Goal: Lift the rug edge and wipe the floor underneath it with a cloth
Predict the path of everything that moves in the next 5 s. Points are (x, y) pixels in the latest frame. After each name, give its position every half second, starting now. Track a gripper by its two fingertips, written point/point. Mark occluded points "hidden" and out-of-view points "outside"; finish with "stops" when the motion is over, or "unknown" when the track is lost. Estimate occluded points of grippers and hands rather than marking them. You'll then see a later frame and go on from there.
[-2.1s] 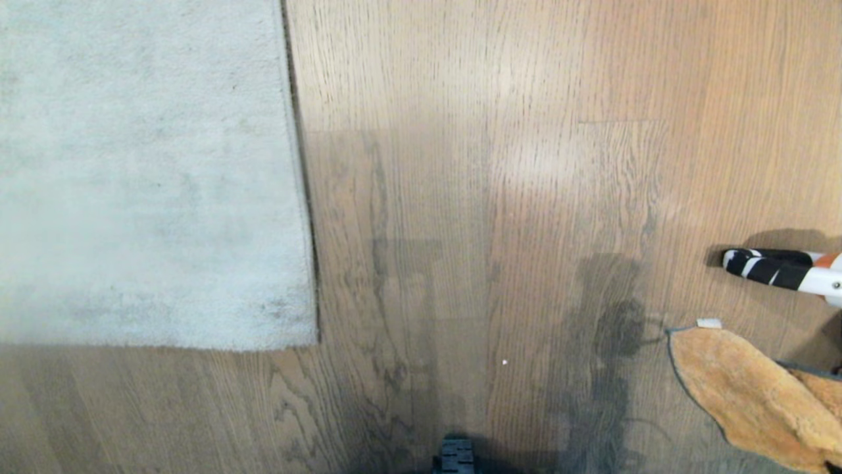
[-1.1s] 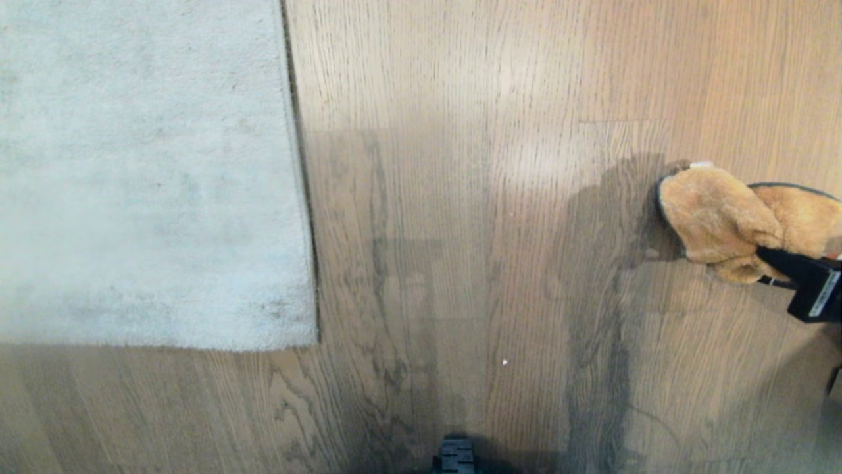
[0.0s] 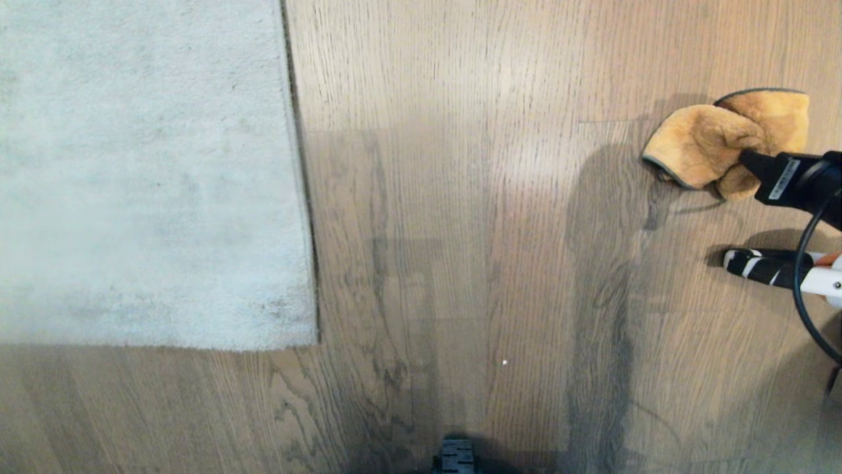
orange cloth: (729, 142) (726, 129) (726, 132) (726, 132) (726, 132) (726, 132) (726, 132) (726, 132) (726, 132) (713, 140) (684, 161)
right gripper: (739, 157)/(746, 151) (724, 176)/(732, 170) (753, 213)/(759, 204) (818, 240)/(824, 232) outside outside outside outside outside outside outside

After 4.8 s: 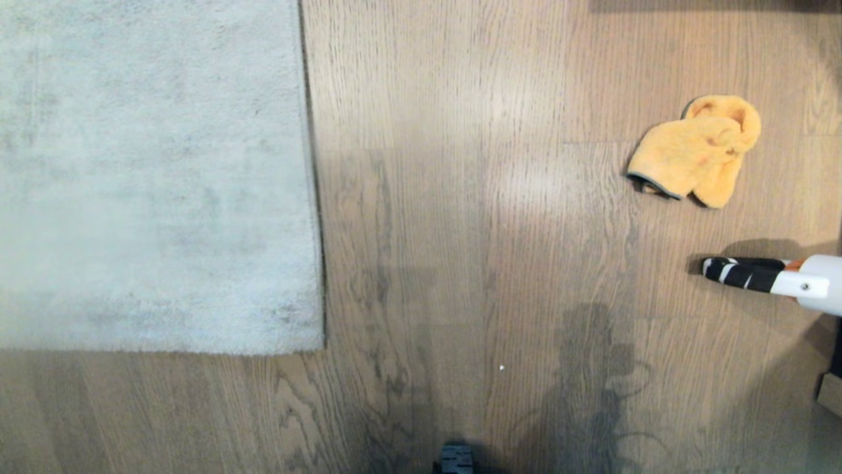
orange cloth: (696, 151) (667, 175) (639, 199) (619, 220) (605, 240) (593, 259) (584, 278) (577, 298) (572, 317) (569, 335) (566, 349)

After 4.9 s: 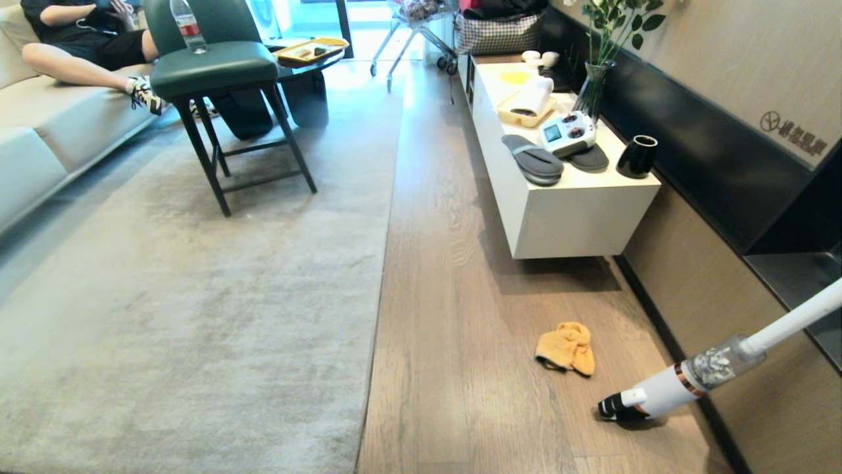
orange cloth: (566, 349) (566, 352) (566, 353) (565, 354) (561, 362) (555, 373) (549, 383) (544, 392) (540, 399) (537, 403) (535, 406)

